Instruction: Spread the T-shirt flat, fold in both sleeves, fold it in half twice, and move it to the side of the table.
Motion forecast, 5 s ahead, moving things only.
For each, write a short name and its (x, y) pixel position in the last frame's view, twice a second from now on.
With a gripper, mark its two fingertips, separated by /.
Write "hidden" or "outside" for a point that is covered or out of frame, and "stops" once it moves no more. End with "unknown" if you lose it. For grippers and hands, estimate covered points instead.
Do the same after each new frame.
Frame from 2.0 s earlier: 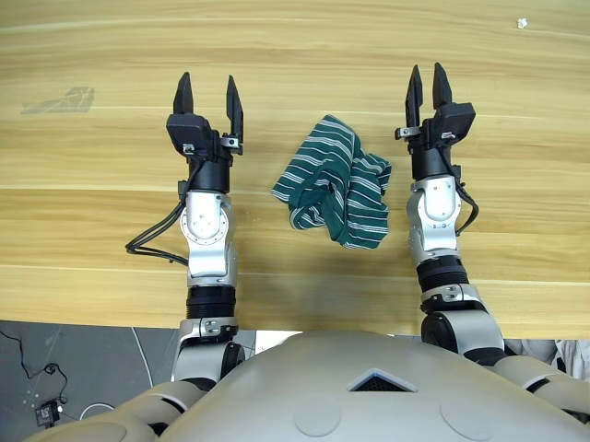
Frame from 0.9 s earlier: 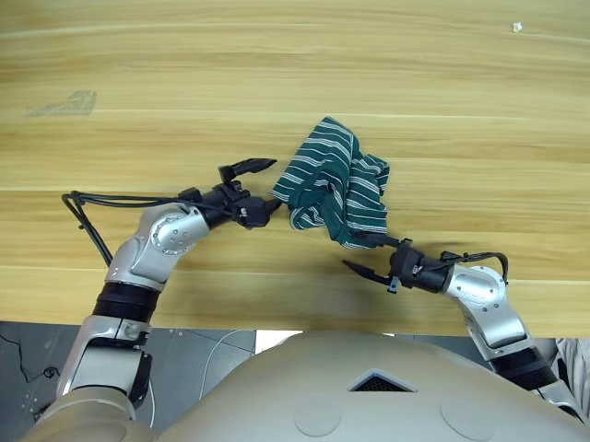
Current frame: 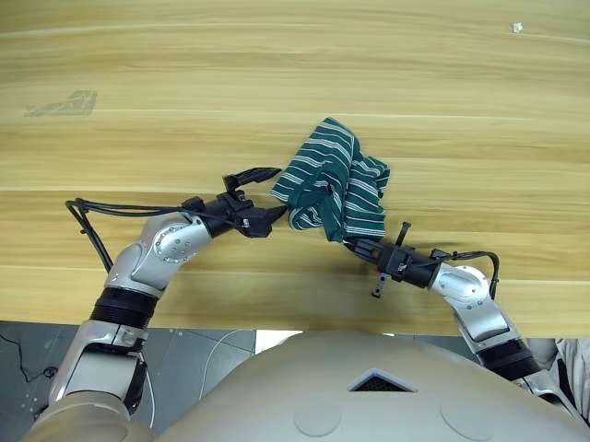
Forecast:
green striped T-shirt: (335, 180) (331, 177) (339, 171) (343, 168) (344, 168) (346, 152) (345, 86) (343, 7) (337, 80) (331, 153) (329, 186)
left gripper: (281, 169)/(288, 206) (276, 159)/(284, 199) (291, 175)/(299, 215) (299, 170)/(304, 204) (292, 180)/(294, 185) (291, 102)/(293, 108) outside outside outside (267, 252)/(266, 259) (272, 228)/(267, 261)
right gripper: (343, 243)/(345, 239) (362, 185)/(366, 179) (374, 133)/(378, 125) (379, 113)/(383, 105) (378, 115)/(382, 107) (390, 90)/(394, 82) outside outside outside (369, 244)/(369, 239) (377, 263)/(377, 246)

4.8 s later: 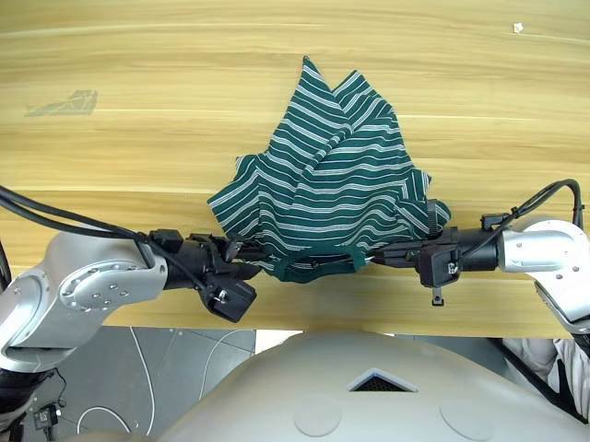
left gripper: (269, 252)/(264, 268) (276, 191)/(272, 250) (278, 37)/(303, 113) (262, 51)/(288, 120) (245, 66)/(272, 126) (235, 69)/(264, 129) (238, 54)/(269, 117) (258, 36)/(289, 95) (249, 56)/(279, 111) (212, 77)/(251, 118) (130, 132)/(191, 138)
right gripper: (368, 260)/(368, 253) (391, 269)/(391, 235) (374, 127)/(382, 97) (384, 127)/(392, 97) (393, 126)/(403, 97) (399, 118)/(410, 88) (397, 105)/(408, 76) (390, 103)/(403, 74) (408, 86)/(428, 54) (444, 45)/(472, 16) (504, 16)/(544, 8)

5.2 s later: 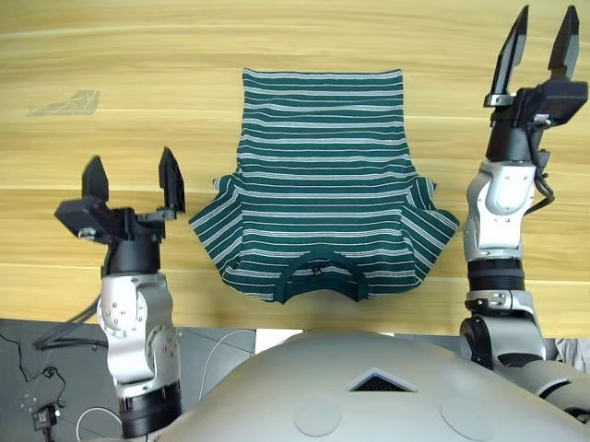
left gripper: (97, 155)/(167, 146) (129, 178)/(177, 172) (161, 201)/(187, 198) (193, 225)/(197, 224) (212, 205)/(217, 205) (259, 214)/(264, 216) (289, 220)/(299, 231) (223, 183)/(244, 196) (132, 151)/(157, 151) (155, 166)/(178, 166) (167, 170)/(189, 170)
right gripper: (528, 5)/(572, 5) (520, 10)/(565, 9) (512, 16)/(557, 13) (503, 22)/(549, 18) (497, 24)/(542, 18) (489, 25)/(533, 18) (485, 27)/(527, 20) (488, 102)/(518, 95) (474, 219)/(485, 209) (440, 232)/(448, 220) (441, 227)/(446, 222)

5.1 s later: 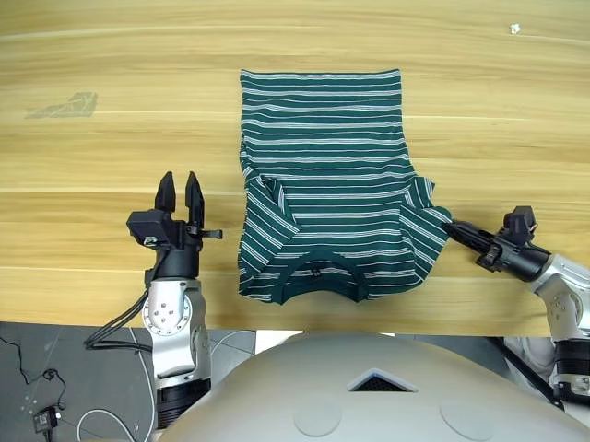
green striped T-shirt: (332, 186) (330, 184) (322, 184) (322, 184) (322, 184) (322, 184) (322, 184) (322, 184) (319, 184) (327, 217) (328, 210)
left gripper: (170, 170)/(192, 170) (175, 167)/(196, 167) (189, 165)/(210, 167) (190, 165)/(211, 167) (180, 161)/(206, 167) (219, 217)/(229, 240) (242, 250)/(243, 271) (253, 267)/(253, 273) (248, 272)/(249, 276) (245, 291)/(245, 297) (227, 252)/(227, 258)
right gripper: (442, 227)/(445, 222) (434, 202)/(438, 197) (365, 234)/(369, 229) (352, 233)/(357, 220) (419, 170)/(436, 153) (414, 242)/(418, 217) (405, 271)/(404, 252) (393, 271)/(393, 266) (395, 259)/(395, 253) (441, 274)/(440, 262) (445, 250)/(441, 238)

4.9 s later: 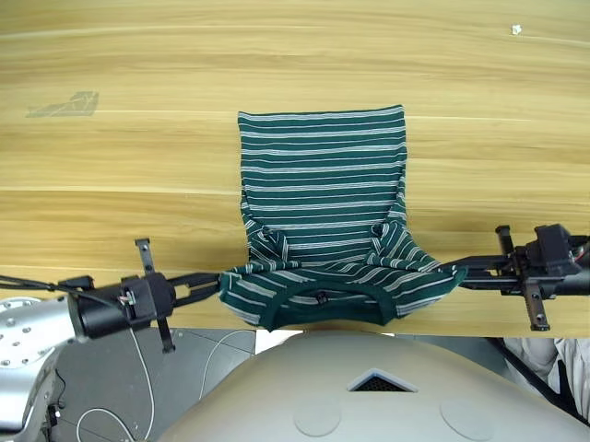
green striped T-shirt: (330, 219) (322, 171) (317, 151) (320, 149) (350, 144) (379, 139) (359, 183) (339, 199) (335, 195) stops
left gripper: (226, 275)/(226, 282) (232, 159)/(233, 165) (227, 101)/(230, 107) (198, 54)/(220, 71) (202, 61)/(230, 84) (205, 69)/(239, 98) (197, 83)/(234, 111) (202, 94)/(238, 120) (216, 123)/(244, 152) (257, 190)/(263, 226) (275, 226)/(273, 257)
right gripper: (454, 279)/(449, 267) (408, 134)/(410, 122) (407, 96)/(409, 86) (426, 75)/(442, 63) (441, 101)/(451, 85) (455, 127)/(461, 107) (407, 221)/(404, 204) (367, 250)/(365, 231) (364, 232)/(364, 212) (394, 256)/(394, 237) (401, 266)/(401, 252)

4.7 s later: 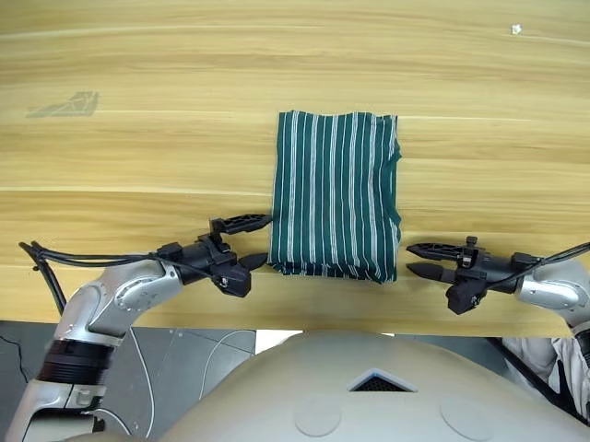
green striped T-shirt: (335, 195) (335, 196) (336, 196) (333, 193) (330, 208) (328, 204) (325, 188) (320, 179) (317, 176) (332, 169) (422, 170)
left gripper: (273, 217)/(271, 255) (277, 232)/(274, 259) (280, 247)/(278, 263) (271, 247)/(270, 255) (261, 263)/(261, 268) (258, 210)/(258, 215) (236, 135)/(244, 147) (199, 82)/(220, 104) (176, 81)/(214, 102) (188, 94)/(226, 106) (178, 108)/(216, 117)
right gripper: (406, 265)/(406, 248) (398, 267)/(398, 255) (390, 269)/(390, 263) (395, 260)/(395, 254) (411, 259)/(410, 250) (408, 205)/(407, 196) (398, 163)/(400, 151) (394, 157)/(401, 137) (334, 122)/(344, 97) (324, 154)/(333, 135) (442, 140)/(463, 137)

